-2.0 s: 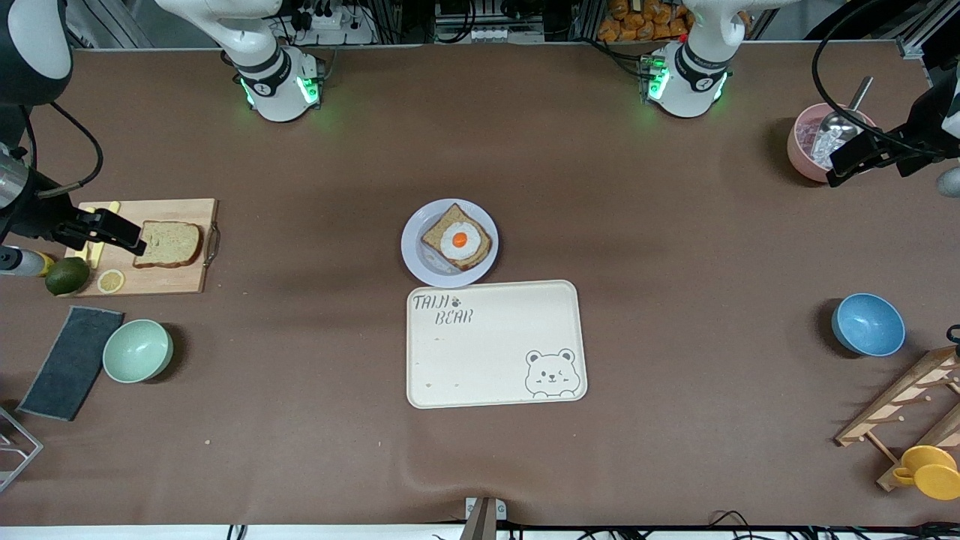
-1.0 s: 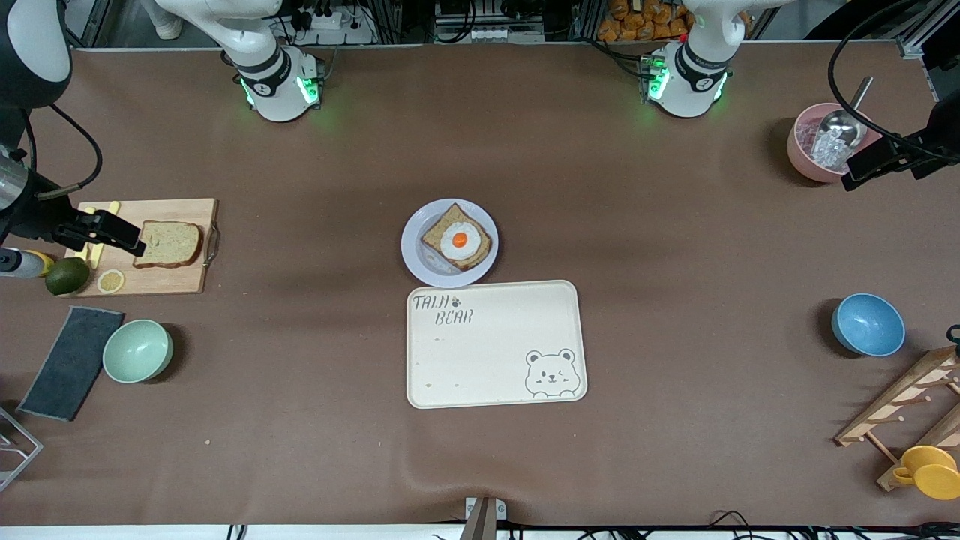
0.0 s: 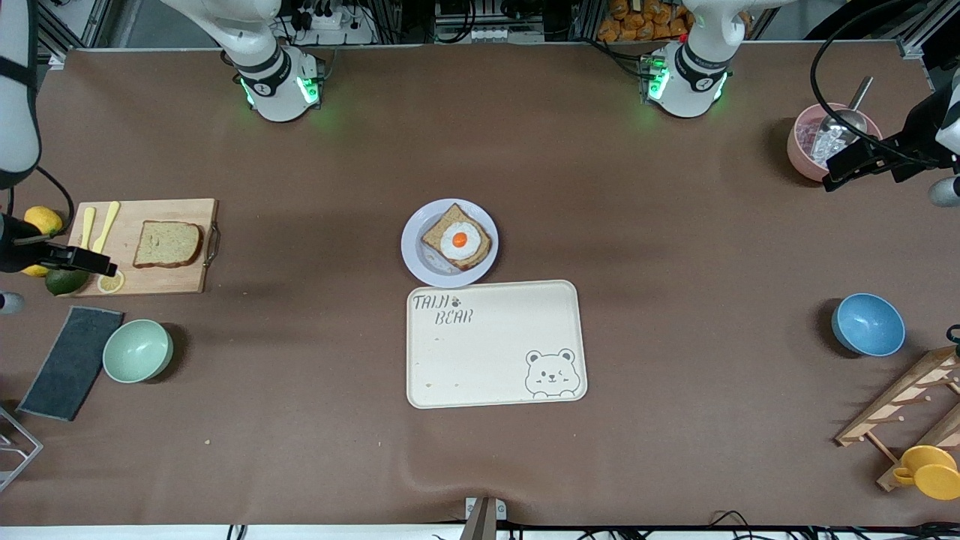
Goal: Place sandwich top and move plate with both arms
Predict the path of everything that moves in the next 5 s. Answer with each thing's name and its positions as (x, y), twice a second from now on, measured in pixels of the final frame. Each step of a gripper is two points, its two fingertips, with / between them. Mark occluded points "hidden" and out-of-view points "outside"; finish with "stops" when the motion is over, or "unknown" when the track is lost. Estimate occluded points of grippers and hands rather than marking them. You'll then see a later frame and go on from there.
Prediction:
plain bread slice: (168, 243) (168, 243) (168, 243) (168, 243) (168, 243) (170, 243) (171, 243) (173, 244) (177, 250) (207, 255) (287, 258)
robot's right gripper: (62, 264)/(112, 270) (54, 278)/(98, 281) (76, 271)/(111, 274) (107, 263)/(134, 265) (123, 256)/(142, 257) (135, 255)/(146, 255) (140, 257)/(144, 256) (142, 257)/(143, 257) (135, 266)/(136, 266) (168, 272)/(169, 272) (253, 275)/(254, 274)

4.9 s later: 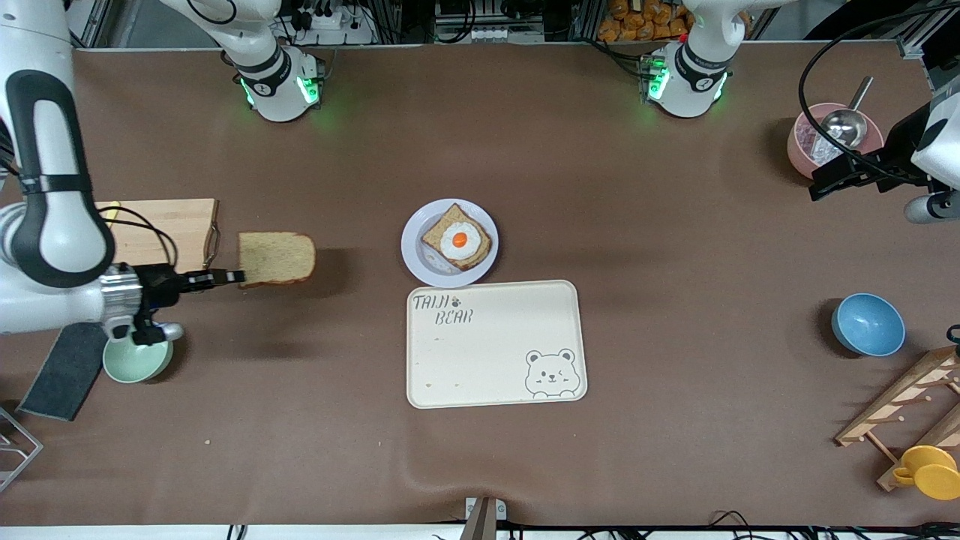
plain bread slice: (276, 258) (353, 254) (419, 249) (447, 239) (460, 236) stops
robot's left gripper: (815, 195)/(876, 187) (815, 195)/(876, 187) (815, 195)/(876, 187) (808, 196)/(869, 188) (764, 222)/(810, 218) (710, 243)/(739, 235) (678, 255)/(692, 251) (638, 256)/(642, 257) (602, 251)/(606, 255) (553, 250)/(558, 257) (531, 245)/(536, 253)
robot's right gripper: (241, 275)/(242, 275) (319, 271)/(320, 271) (389, 263)/(390, 263) (416, 249)/(417, 249) (429, 243)/(432, 243) (410, 249)/(428, 250) (362, 262)/(393, 261) (272, 274)/(310, 269) (177, 286)/(220, 280) (74, 266)/(124, 247) outside/(53, 143)

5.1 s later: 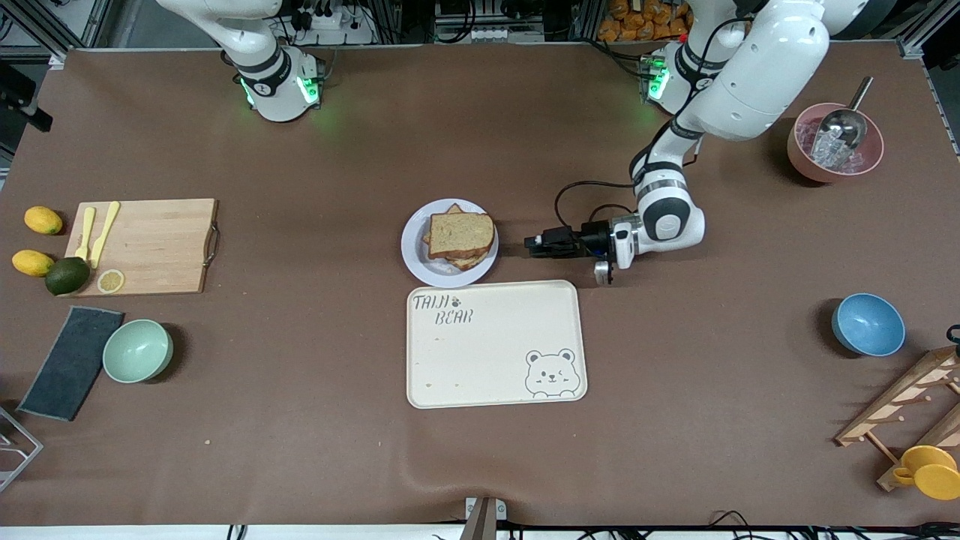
plain bread slice: (461, 235) (461, 235) (461, 235) (461, 235) (461, 235) (461, 235) (460, 235) (455, 235) (453, 234) (446, 230) (437, 225)
white round plate: (450, 243) (450, 243) (450, 243) (450, 243) (450, 243) (450, 243) (450, 243) (445, 243) (444, 243) (436, 240) (426, 236)
bread slice with fried egg: (458, 239) (458, 239) (458, 239) (458, 239) (458, 239) (458, 239) (457, 239) (453, 239) (451, 239) (445, 235) (435, 230)
robot's left gripper: (526, 244)/(530, 252) (513, 243)/(517, 250) (504, 250)/(509, 255) (495, 251)/(499, 255) (492, 250)/(496, 255) (492, 251)/(495, 254) (492, 252)/(494, 254) (486, 253)/(488, 254) (486, 253)/(487, 254) (482, 251)/(483, 253) (472, 245)/(473, 246)
robot's right gripper: outside/(49, 128) (6, 156)/(78, 151) (12, 178)/(80, 175) (14, 176)/(81, 174) (34, 184)/(99, 184) (34, 184)/(99, 184) (45, 186)/(109, 186) (44, 191)/(107, 193) stops

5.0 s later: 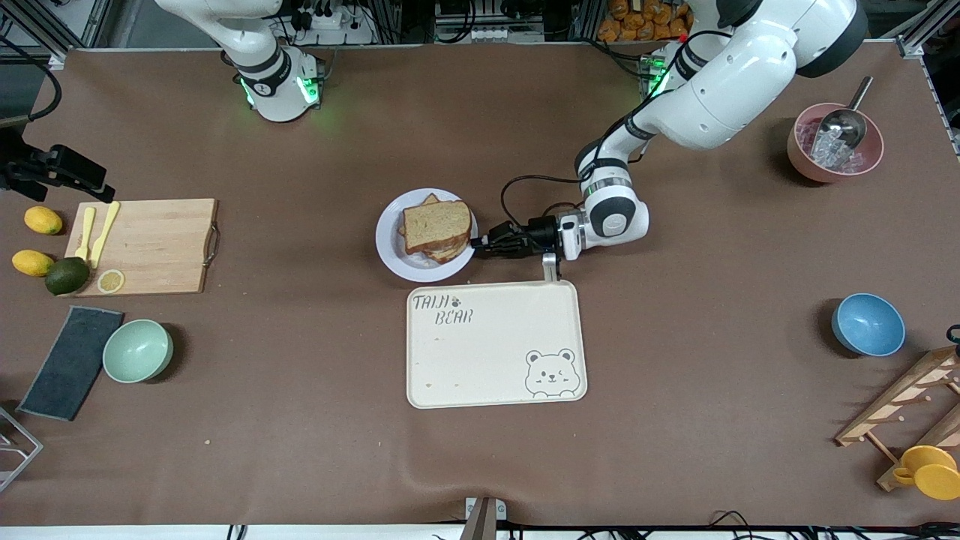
plain bread slice: (437, 225) (437, 229) (450, 250) (483, 283) (511, 306) (523, 313) (527, 315) stops
white round plate: (426, 235) (425, 240) (438, 262) (471, 295) (502, 318) (516, 325) (519, 327) stops
bread slice with fried egg: (435, 229) (434, 234) (447, 255) (480, 288) (509, 311) (522, 317) (525, 320) stops
robot's left gripper: (472, 245)/(472, 246) (472, 248)/(473, 249) (490, 268)/(490, 269) (525, 297)/(525, 298) (554, 314)/(554, 315) (570, 320)/(570, 321) (573, 323)/(573, 324) (575, 321)/(576, 325) (588, 319)/(587, 323) (605, 318)/(604, 317) (648, 312)/(654, 308)

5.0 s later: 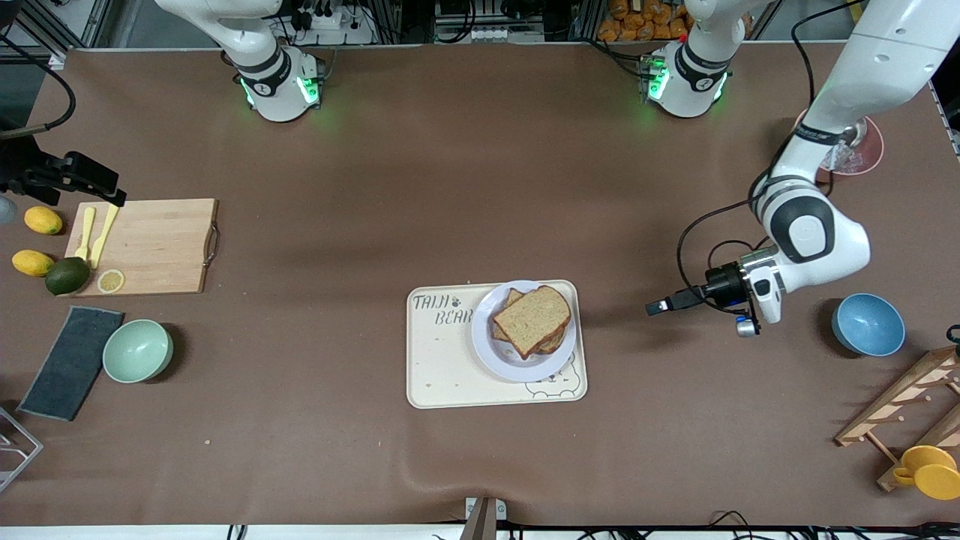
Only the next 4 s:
robot's left gripper: (648, 312)/(655, 308) (677, 302)/(697, 298) (721, 294)/(759, 293) (778, 278)/(834, 280) (807, 260)/(869, 261) (851, 227)/(921, 223) (856, 192)/(925, 186) (835, 188)/(898, 184) (833, 189)/(896, 185)

